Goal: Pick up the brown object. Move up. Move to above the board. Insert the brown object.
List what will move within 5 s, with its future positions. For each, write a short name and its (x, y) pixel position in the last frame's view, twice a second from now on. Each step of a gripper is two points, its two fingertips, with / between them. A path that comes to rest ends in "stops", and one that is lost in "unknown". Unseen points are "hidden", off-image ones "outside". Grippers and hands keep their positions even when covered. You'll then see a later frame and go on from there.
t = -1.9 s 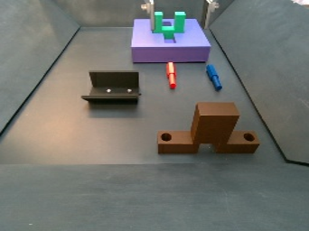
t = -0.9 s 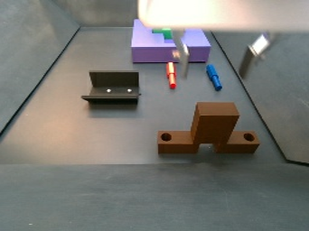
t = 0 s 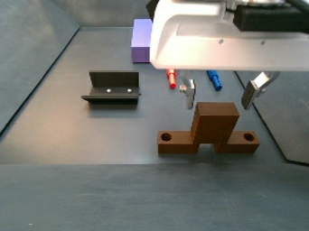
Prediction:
brown T-shaped block with two holes: (211, 130) (211, 130) (212, 130) (213, 128) (211, 127) (213, 127) (216, 111) (216, 69) (217, 27) (217, 1) hidden
gripper: (189, 104)/(241, 106) (189, 115)/(240, 117) (189, 123)/(238, 124) (203, 125)/(225, 125) (197, 121)/(219, 122) (201, 122)/(223, 122) (205, 112)/(228, 112) (223, 50)/(253, 51) outside outside outside

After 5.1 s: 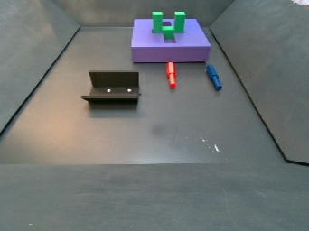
brown T-shaped block with two holes: hidden hidden hidden hidden hidden hidden (183, 0) (178, 0) (169, 4) (169, 9) (169, 13)

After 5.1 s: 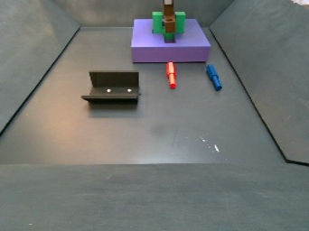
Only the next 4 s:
brown T-shaped block with two holes: (169, 14) (167, 16) (168, 19) (170, 23) (169, 24) (168, 24) stops
gripper: outside/(166, 1) outside/(164, 3) (165, 3)/(165, 7) (166, 8)/(167, 12) (164, 9)/(165, 13) stops

